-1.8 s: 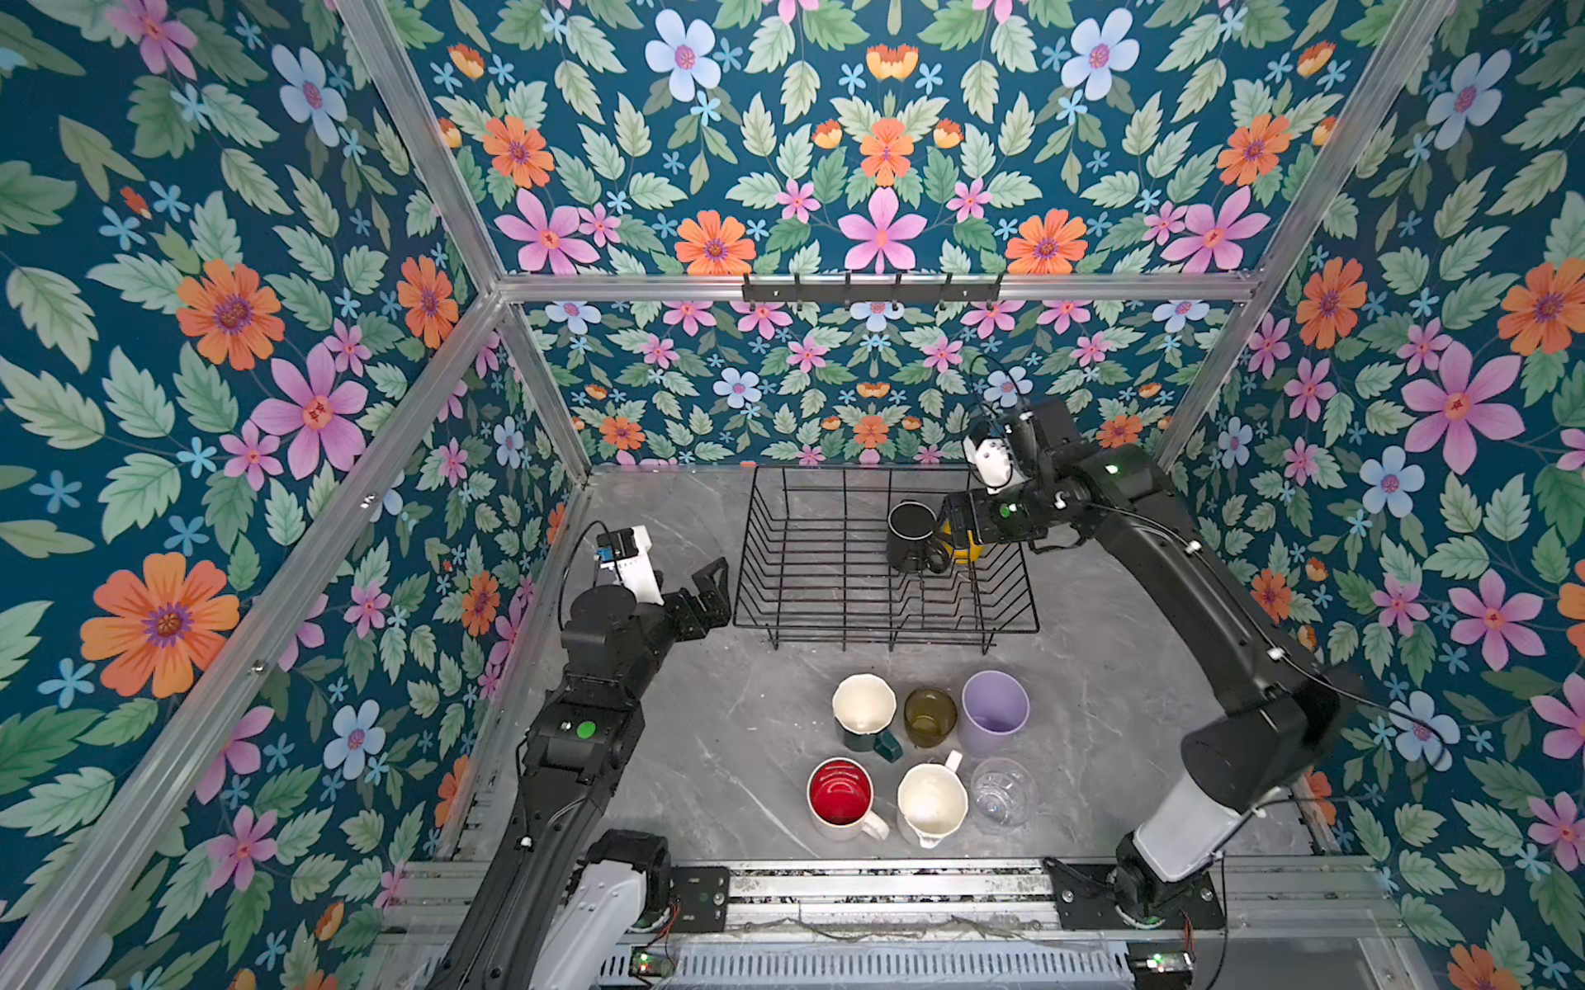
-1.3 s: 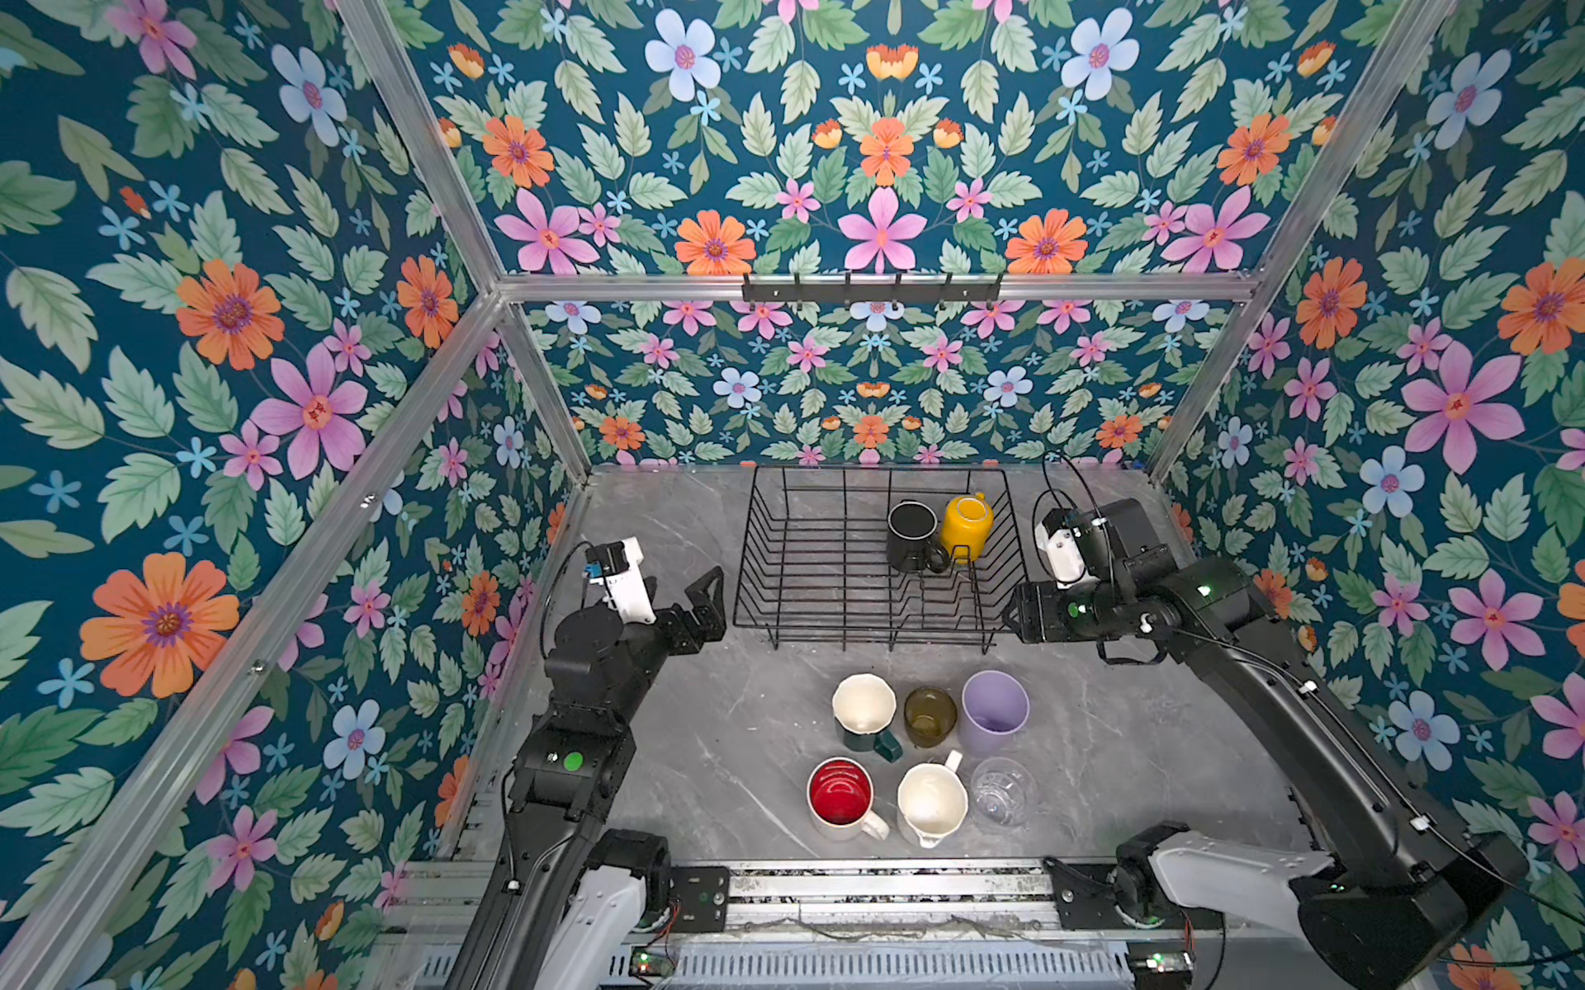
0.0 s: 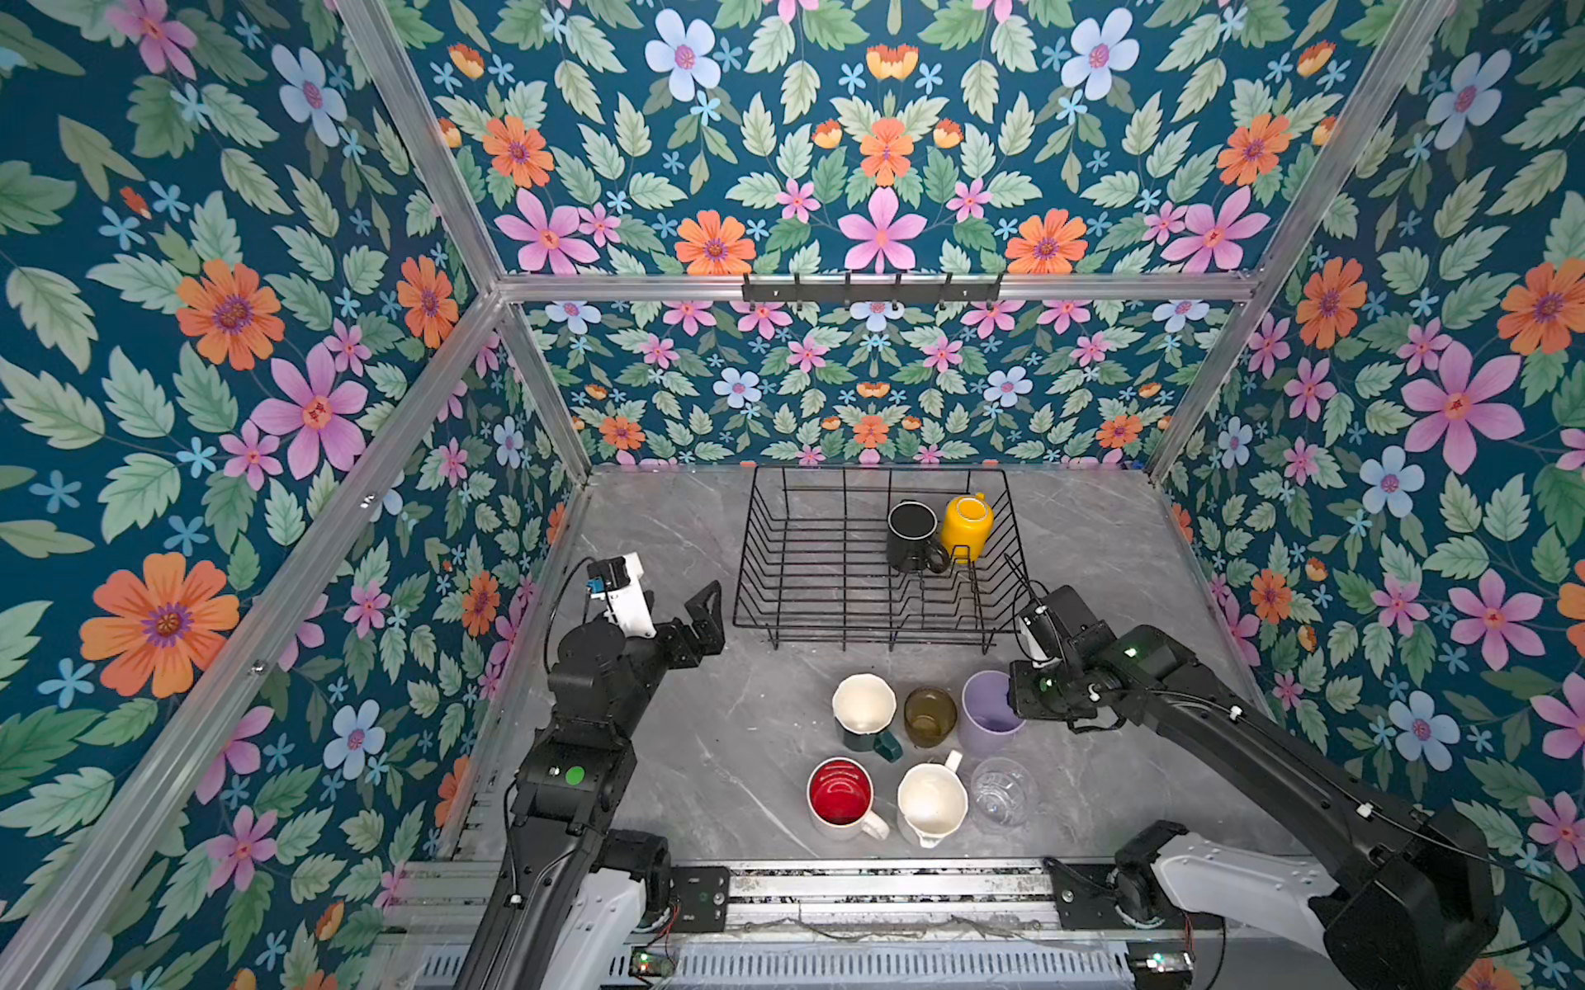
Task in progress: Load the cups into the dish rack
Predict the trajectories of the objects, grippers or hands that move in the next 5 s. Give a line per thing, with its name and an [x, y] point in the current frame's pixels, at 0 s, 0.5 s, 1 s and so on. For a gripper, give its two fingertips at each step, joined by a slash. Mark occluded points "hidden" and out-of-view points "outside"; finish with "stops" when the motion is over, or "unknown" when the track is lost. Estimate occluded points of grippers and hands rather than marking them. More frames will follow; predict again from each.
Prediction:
lavender plastic cup: [993, 710] [999, 694] [1011, 667] [988, 627] [928, 589] [888, 583] [857, 605] [839, 616] [813, 624] [792, 630] [789, 636]
robot's left gripper: [655, 594]/[719, 586] [655, 598]/[718, 589] [657, 597]/[719, 590] [717, 588]/[765, 614] [770, 603]/[791, 651] [773, 604]/[791, 657] [775, 607]/[791, 663] [777, 610]/[789, 669] stops
robot's right gripper: [1009, 701]/[1028, 702] [1017, 695]/[1021, 695] [1055, 668]/[1059, 668] [1028, 619]/[1031, 620] [965, 584]/[967, 585] [923, 579]/[924, 580] [894, 593]/[894, 594] [873, 603]/[873, 604] [846, 612]/[846, 613] [820, 614]/[820, 615] [821, 622]/[821, 623]

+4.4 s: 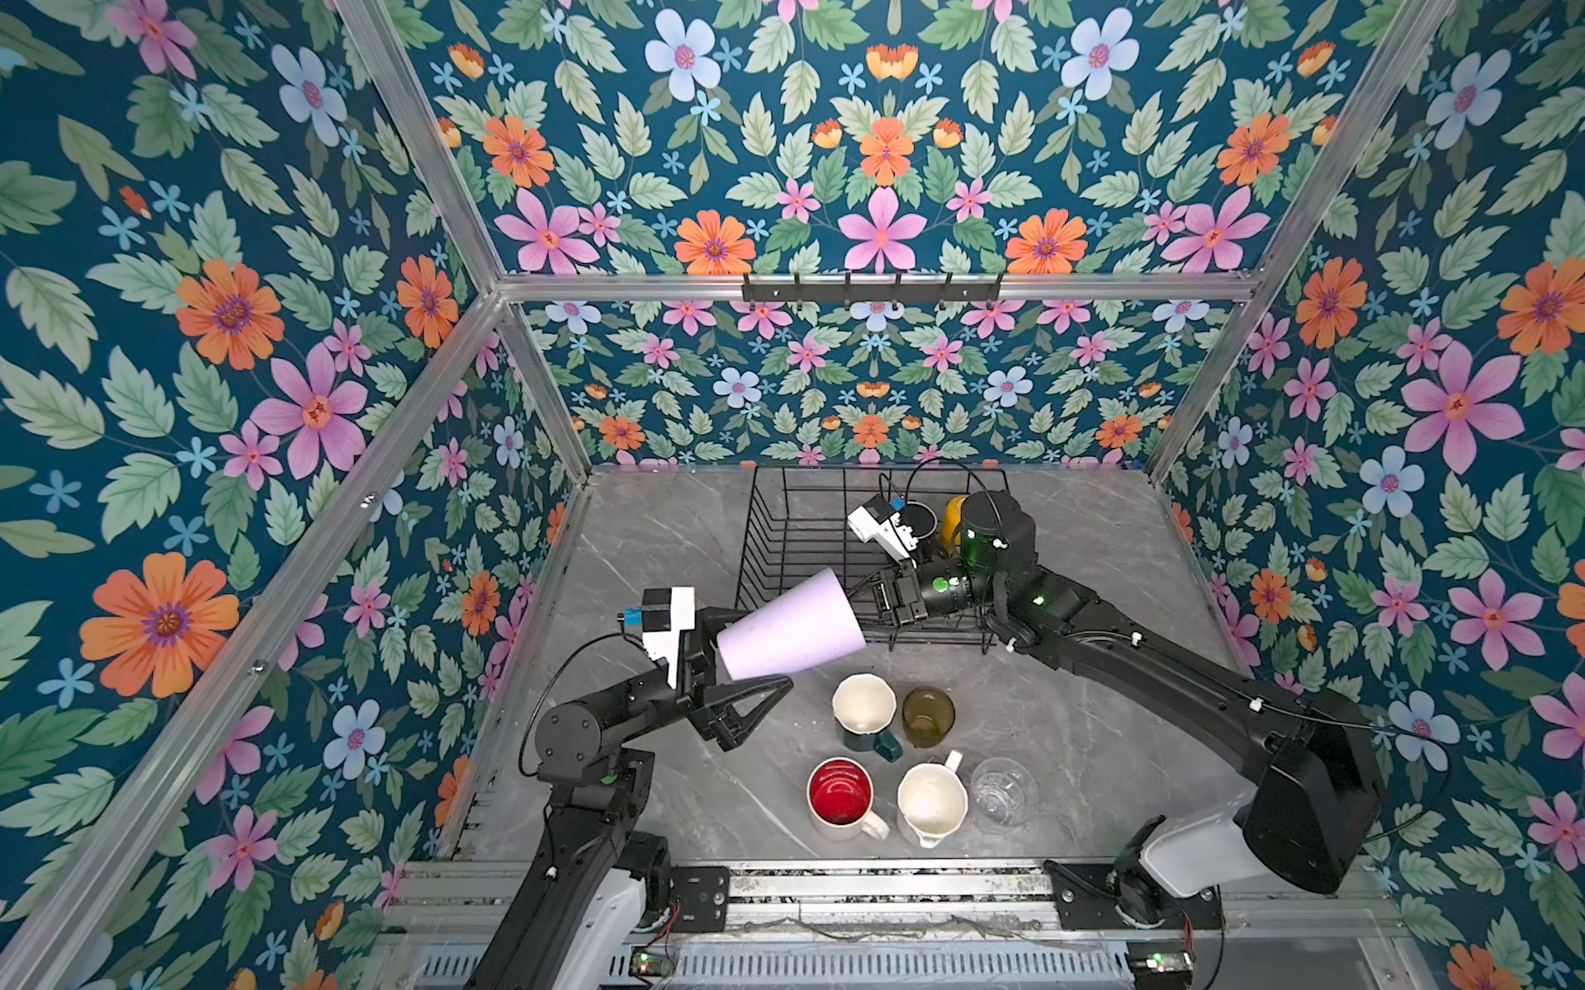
lavender plastic cup: [792, 629] [790, 634] [785, 646] [781, 636] [780, 617] [777, 569] [782, 534] [800, 511] [800, 506] [800, 512] [797, 522]
robot's left gripper: [778, 614]/[789, 676] [777, 615]/[788, 679] [779, 614]/[789, 671] [780, 617]/[788, 662] [779, 606]/[788, 643] [762, 560]/[786, 587] [757, 517]/[792, 521] [774, 508]/[816, 513] [780, 502]/[821, 511] [784, 514]/[821, 525] [781, 524]/[818, 536]
robot's right gripper: [824, 614]/[824, 614] [821, 620]/[821, 621] [815, 629]/[816, 630] [813, 625]/[814, 625] [826, 612]/[834, 616] [929, 588]/[967, 595] [960, 599]/[1009, 606] [962, 605]/[1014, 607] [968, 615]/[1020, 616] stops

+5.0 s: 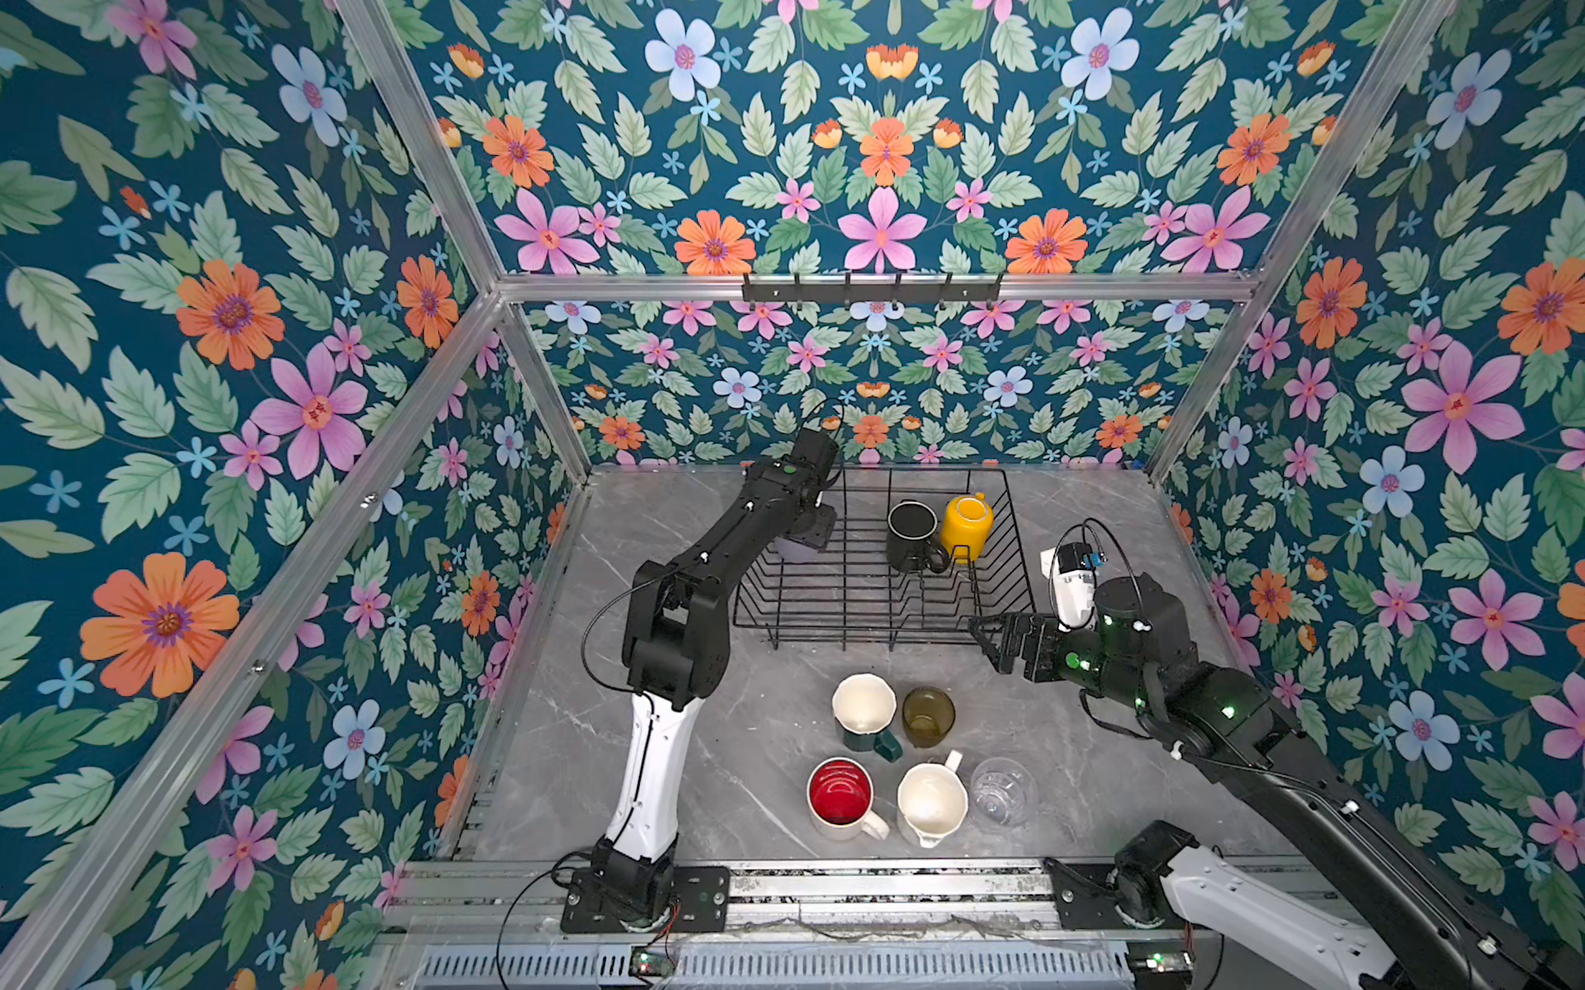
clear plastic tumbler: [998, 792] [998, 792] [998, 792] [998, 792] [998, 792] [998, 792] [999, 791] [1002, 788] [1009, 765] [1016, 716] [981, 663]
robot's left gripper: [781, 524]/[818, 536] [774, 525]/[818, 539] [769, 520]/[821, 536] [768, 513]/[821, 529] [746, 500]/[808, 509] [727, 534]/[790, 536] [718, 538]/[780, 538] [719, 539]/[781, 539] [719, 541]/[780, 540] [754, 550]/[805, 562] [798, 571]/[832, 607]
robot's right gripper: [970, 625]/[1023, 625] [970, 625]/[1023, 626] [967, 624]/[1020, 624] [966, 624]/[1019, 624] [986, 654]/[1034, 657] [1010, 752]/[1045, 756] [1017, 788]/[1042, 791] [1024, 786]/[1039, 788] [1034, 772]/[1039, 773] [1054, 736]/[1058, 737] [1015, 671]/[1018, 672]

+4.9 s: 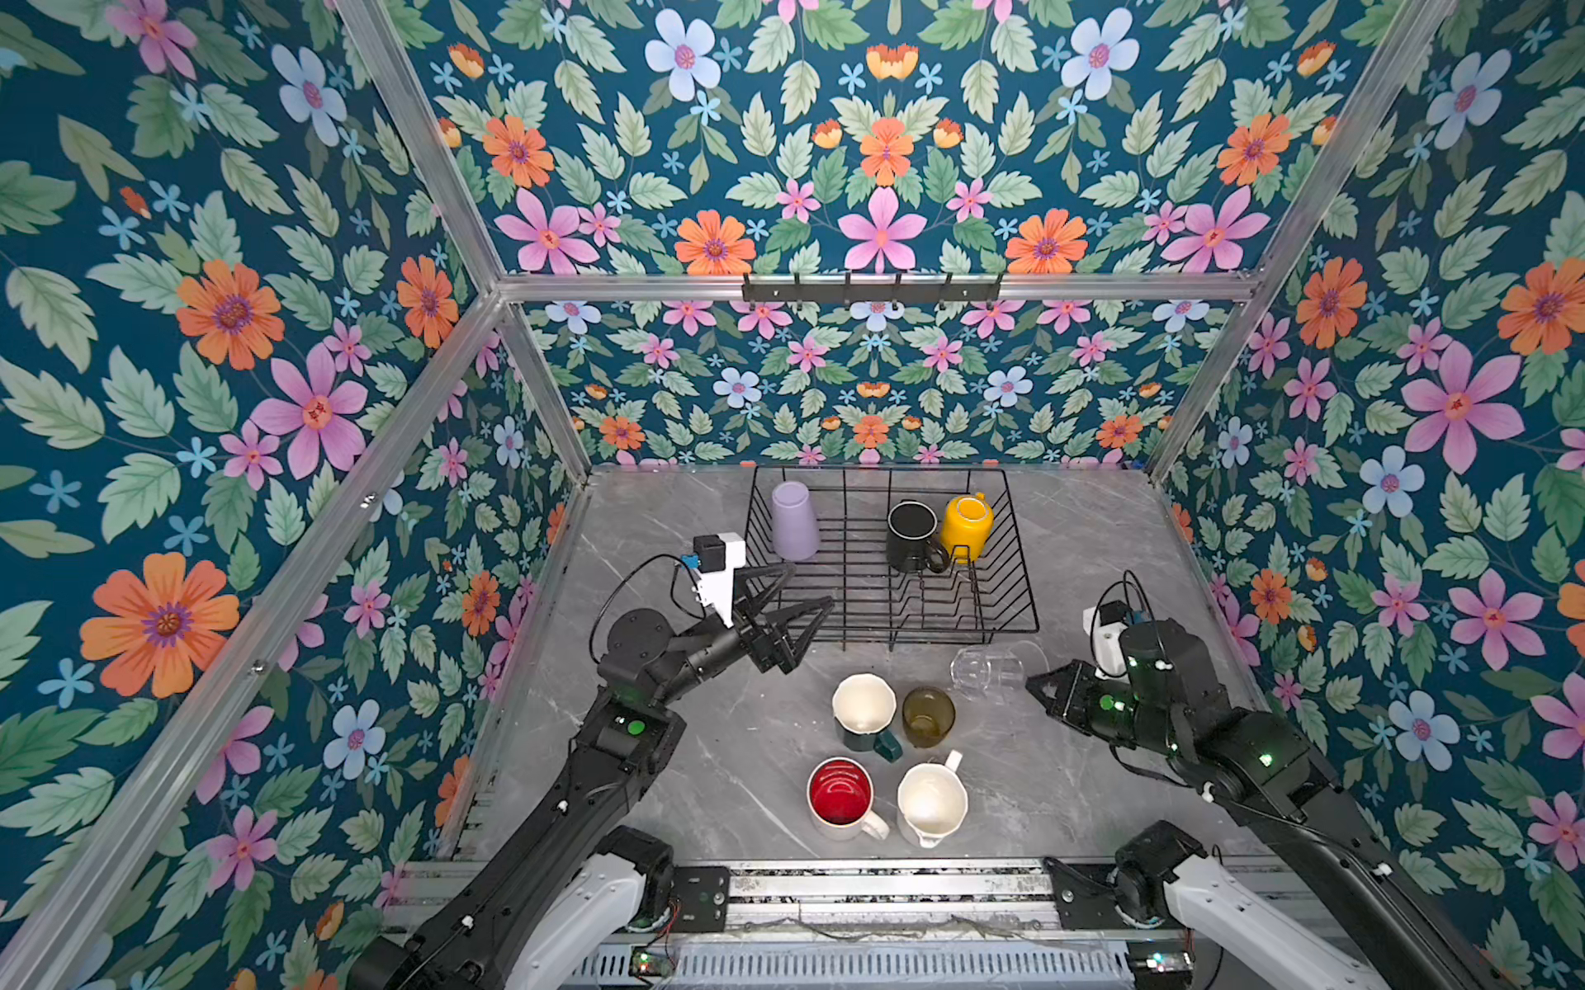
clear plastic tumbler: [991, 673] [944, 621] [906, 606] [887, 604] [857, 620] [833, 629] [817, 636] [815, 631] [817, 634] [821, 569] [825, 512]
robot's left gripper: [793, 566]/[830, 599] [810, 581]/[838, 623] [817, 586]/[840, 634] [823, 593]/[839, 649] [825, 595]/[839, 653] [828, 602]/[837, 663] [828, 608]/[834, 664] [830, 616]/[833, 655] [829, 612]/[833, 659] [822, 564]/[842, 600] [812, 513]/[850, 525]
robot's right gripper: [1026, 683]/[1029, 685] [968, 631]/[969, 633] [929, 610]/[930, 611] [910, 605]/[910, 606] [880, 620]/[881, 620] [849, 631]/[850, 631] [839, 632]/[839, 633] [837, 630]/[837, 630] [852, 622]/[857, 626] [941, 601]/[972, 607] [974, 605]/[1014, 609]

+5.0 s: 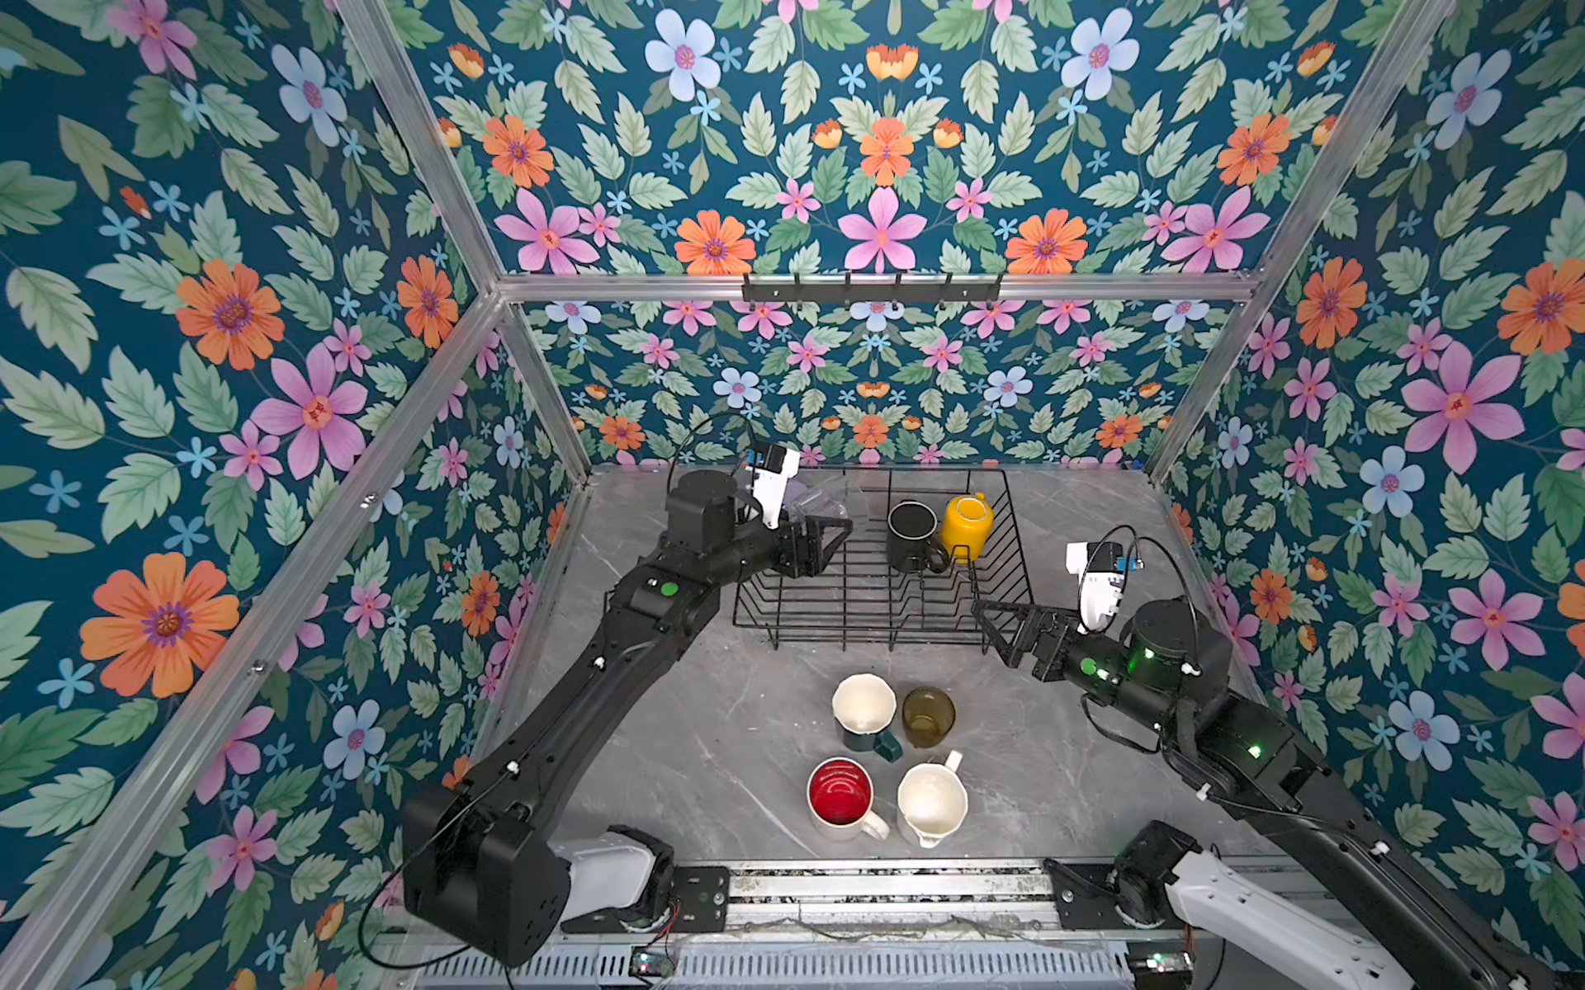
robot's left gripper: [812, 513]/[850, 525] [821, 504]/[864, 512] [831, 514]/[873, 526] [832, 531]/[871, 542] [830, 537]/[868, 548] [825, 533]/[873, 547] [821, 523]/[875, 536] [801, 504]/[861, 512] [719, 541]/[787, 539] [661, 569]/[731, 553] [653, 574]/[724, 556]
robot's right gripper: [974, 605]/[1014, 609] [977, 617]/[1019, 616] [974, 626]/[1017, 622] [973, 628]/[1016, 624] [971, 628]/[1014, 624] [970, 626]/[1013, 622] [976, 630]/[1024, 628] [969, 657]/[1016, 656] [918, 684]/[963, 677] [890, 693]/[920, 690] [878, 706]/[904, 702]

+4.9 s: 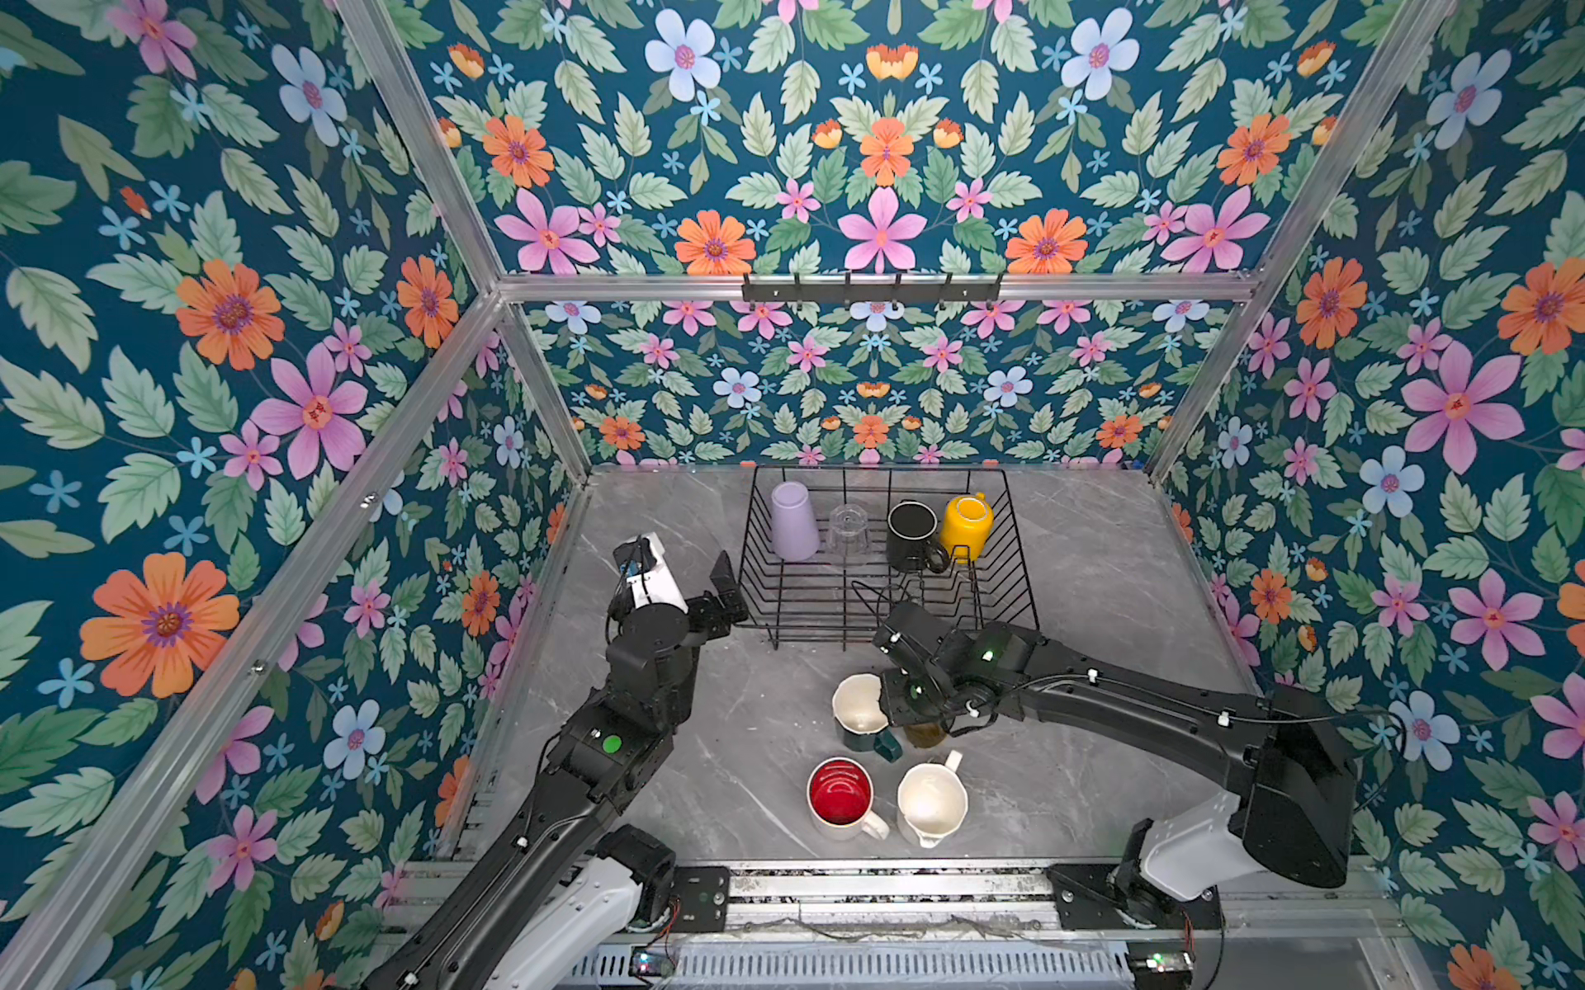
teal mug with white interior: [864, 713] [863, 713] [859, 713] [856, 702] [886, 668] [921, 626] [917, 608] [902, 619] [888, 639] [865, 639] [852, 641]
robot's left gripper: [655, 574]/[726, 556] [648, 579]/[719, 562] [642, 582]/[714, 564] [640, 587]/[712, 568] [667, 578]/[736, 571] [763, 573]/[817, 607] [834, 606]/[857, 670] [847, 606]/[863, 669] [854, 606]/[865, 672] stops
robot's right gripper: [882, 705]/[908, 701] [872, 706]/[896, 703] [867, 706]/[883, 704] [875, 700]/[881, 699] [912, 657]/[918, 657] [946, 625]/[949, 627] [934, 604]/[936, 605] [927, 610]/[928, 611] [900, 634]/[900, 634] [875, 633]/[875, 633] [864, 637]/[865, 637]

